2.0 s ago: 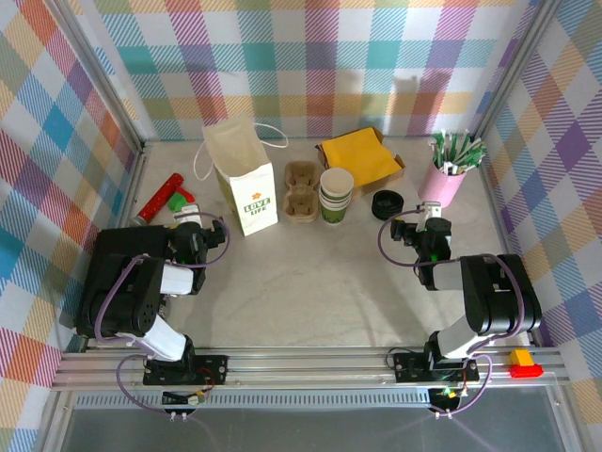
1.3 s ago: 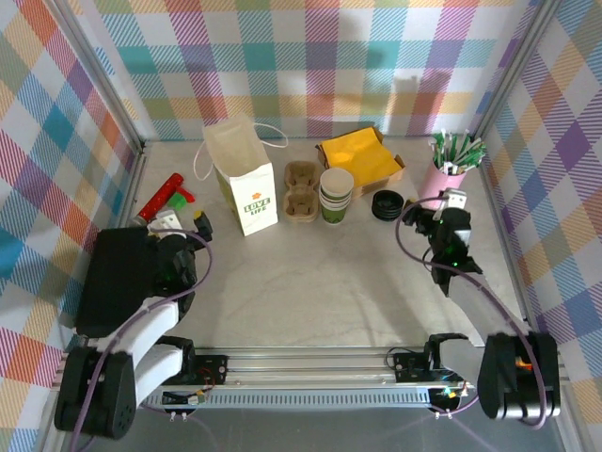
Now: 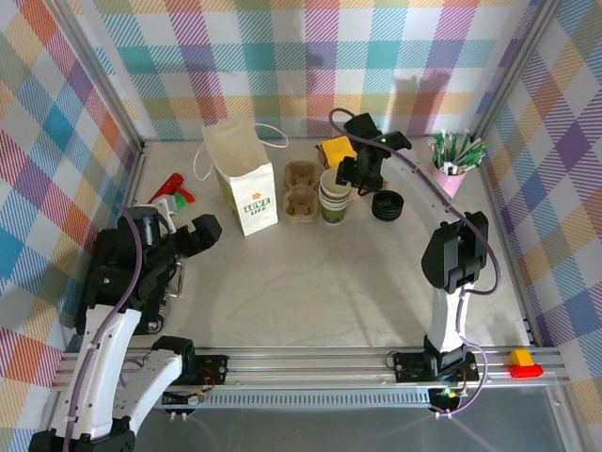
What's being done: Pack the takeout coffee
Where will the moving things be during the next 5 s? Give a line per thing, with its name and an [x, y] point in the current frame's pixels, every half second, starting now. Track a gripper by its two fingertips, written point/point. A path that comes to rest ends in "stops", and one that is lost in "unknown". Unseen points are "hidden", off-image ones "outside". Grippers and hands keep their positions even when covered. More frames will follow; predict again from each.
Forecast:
green paper cup: [336, 189] [336, 189] [335, 187] [334, 185] [336, 227] [337, 261] stops
robot's right gripper: [344, 181]/[364, 185] [348, 179]/[360, 181] [348, 183]/[353, 184] [350, 165]/[351, 165] [349, 216]/[350, 216] [353, 254]/[354, 254] [345, 255]/[358, 256] [383, 208]/[399, 210] [376, 193]/[392, 196] [371, 195]/[385, 198] [374, 196]/[383, 198]

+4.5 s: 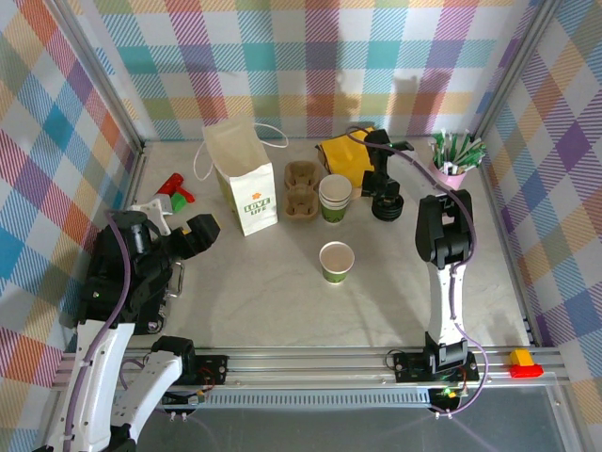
black cup lid: [388, 202] [388, 202] [390, 203] [388, 204] [372, 207] [356, 209] [349, 210] [348, 209] [347, 210] [321, 198] [311, 216]
robot's left gripper: [190, 232]/[216, 221] [189, 232]/[215, 221] [189, 232]/[215, 221] [190, 232]/[215, 221] [234, 220]/[258, 217] [301, 215]/[329, 222] [328, 215]/[351, 222] [339, 218]/[352, 223] [340, 215]/[346, 217] [310, 208]/[314, 207] [302, 226]/[305, 223]
robot's right gripper: [371, 196]/[385, 198] [374, 196]/[383, 198] [376, 197]/[382, 198] [379, 195]/[383, 196] [372, 182]/[375, 184] [344, 196]/[346, 200] [339, 196]/[341, 200] [338, 196]/[340, 200] [347, 189]/[355, 201] [352, 209]/[366, 200] [324, 236]/[333, 216]

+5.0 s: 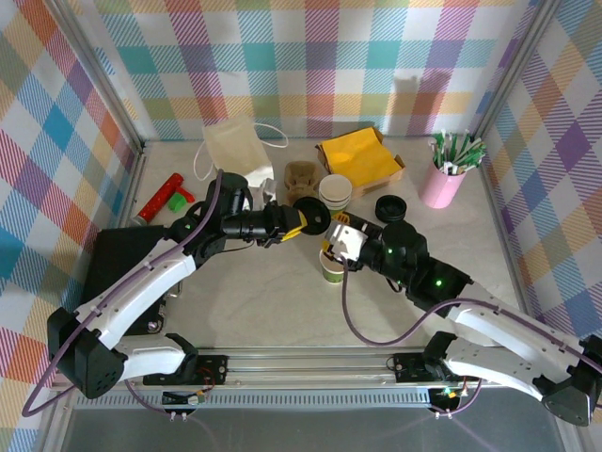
black cup lid: [311, 216] [310, 215] [309, 214] [312, 214] [326, 213] [340, 212] [345, 227] [345, 253] [343, 256] [337, 255] [336, 255]
robot's left gripper: [302, 226]/[305, 223] [300, 225]/[303, 221] [301, 225]/[303, 221] [300, 223]/[303, 219] [272, 214]/[286, 201] [250, 215]/[270, 208] [267, 231]/[285, 225] stops
robot's right gripper: [325, 238]/[334, 218] [320, 235]/[327, 215] [318, 232]/[322, 221] [319, 227]/[320, 223] [322, 223]/[324, 221] [351, 215]/[352, 214] [358, 248]/[359, 248] [358, 261]/[358, 262] [355, 260]/[357, 261] [353, 262]/[358, 266] [352, 262]/[357, 267]

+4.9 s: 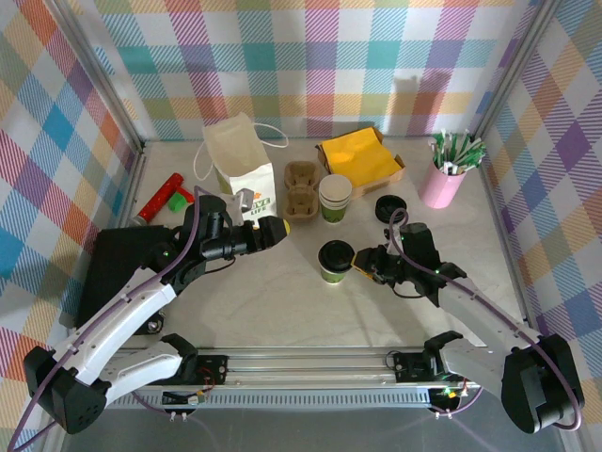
black cup lid: [336, 255] [335, 256] [334, 258] [333, 259] [318, 277] [292, 293] [275, 303] [270, 307] [269, 307] [274, 288] [278, 281]
robot's left gripper: [271, 232]/[287, 227] [274, 238]/[291, 232] [290, 254]/[309, 250] [317, 259]/[327, 257] [320, 256]/[330, 255] [308, 253]/[323, 252] [264, 275]/[288, 272] [248, 302]/[266, 298] [249, 308]/[259, 305] [259, 297]/[261, 297] [265, 272]/[266, 272]
robot's right gripper: [352, 262]/[357, 266] [349, 261]/[357, 267] [351, 255]/[361, 261] [351, 253]/[361, 258] [349, 253]/[360, 258] [349, 253]/[360, 257] [354, 254]/[364, 257] [355, 255]/[366, 257] [357, 254]/[367, 253] [331, 276]/[338, 262] [307, 281]/[306, 261]

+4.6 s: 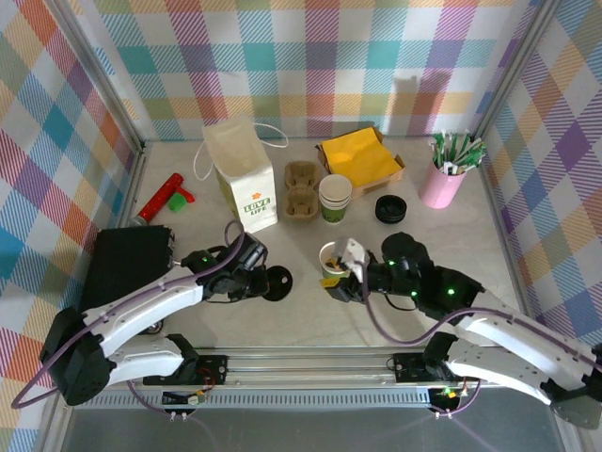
black cup lid: [276, 283] [278, 281] [281, 278] [283, 279] [285, 282] [285, 282] [305, 250] [319, 246] [330, 251] [341, 256] [339, 255]
robot's left gripper: [261, 288]/[263, 288] [265, 275]/[266, 275] [269, 280]/[270, 280] [268, 282]/[270, 282] [271, 286]/[272, 286] [267, 284]/[275, 283] [253, 244]/[272, 242] [282, 241]/[299, 240] [297, 246]/[312, 242] [301, 243]/[315, 240] [302, 244]/[316, 241]
robot's right gripper: [322, 280]/[328, 264] [306, 279]/[305, 260] [302, 277]/[299, 262] [298, 280]/[295, 268] [303, 289]/[298, 276] [301, 284]/[301, 283] [313, 260]/[313, 259] [350, 230]/[350, 230] [356, 251]/[357, 252] [356, 256]/[356, 257] [354, 258]/[357, 261]

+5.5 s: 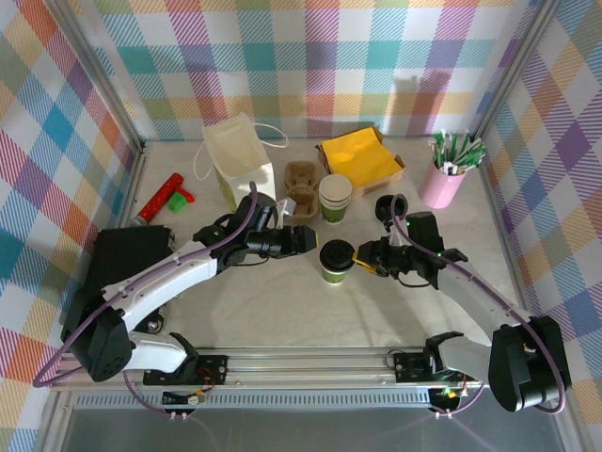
robot's left gripper: [302, 246]/[317, 242] [305, 248]/[324, 245] [307, 247]/[327, 245] [308, 252]/[327, 251] [310, 254]/[326, 253] [313, 255]/[327, 254] [313, 247]/[331, 246] [250, 222]/[273, 218] [224, 247]/[247, 243] stops
robot's right gripper: [353, 257]/[358, 261] [352, 257]/[358, 263] [350, 256]/[358, 262] [347, 252]/[358, 259] [347, 255]/[359, 261] [348, 256]/[360, 260] [348, 247]/[363, 250] [330, 255]/[354, 251] [325, 255]/[355, 246] [324, 261]/[353, 252] [324, 263]/[350, 255]

